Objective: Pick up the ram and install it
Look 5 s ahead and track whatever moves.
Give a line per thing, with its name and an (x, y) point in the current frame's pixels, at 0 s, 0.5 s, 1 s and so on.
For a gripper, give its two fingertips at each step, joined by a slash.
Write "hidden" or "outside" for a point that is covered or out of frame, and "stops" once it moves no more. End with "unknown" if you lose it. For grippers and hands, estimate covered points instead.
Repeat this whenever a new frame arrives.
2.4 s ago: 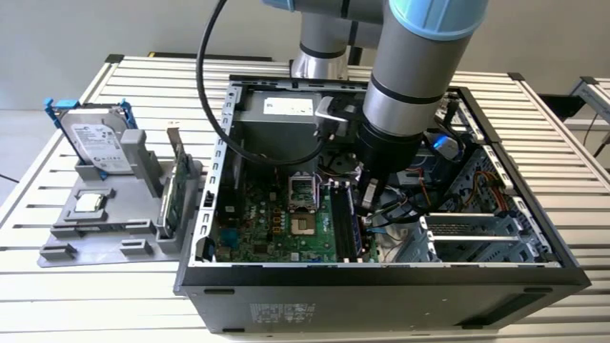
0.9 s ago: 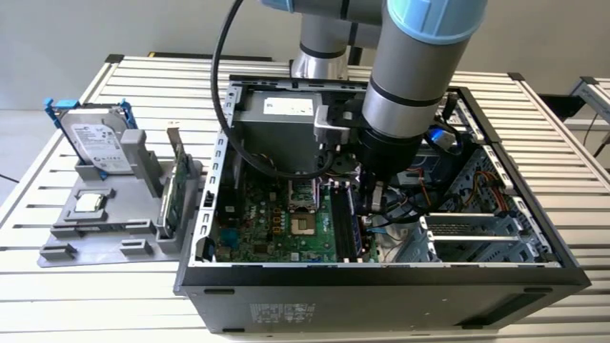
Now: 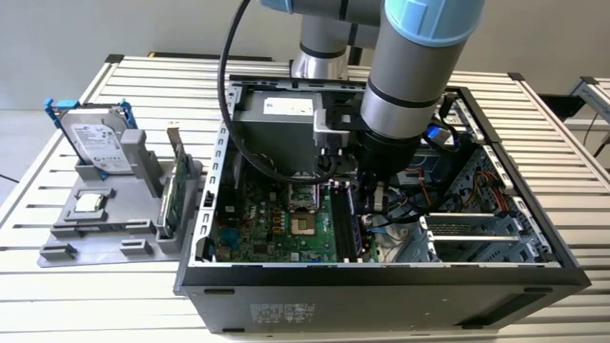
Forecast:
gripper: (361, 210)/(361, 210) (360, 209)/(360, 209) (359, 208)/(359, 208) (358, 210)/(358, 210) (357, 212)/(357, 212) (356, 215)/(356, 215) (355, 217)/(355, 217) (356, 216)/(356, 216) (357, 211)/(357, 211) (360, 204)/(360, 204) (363, 197)/(363, 197)

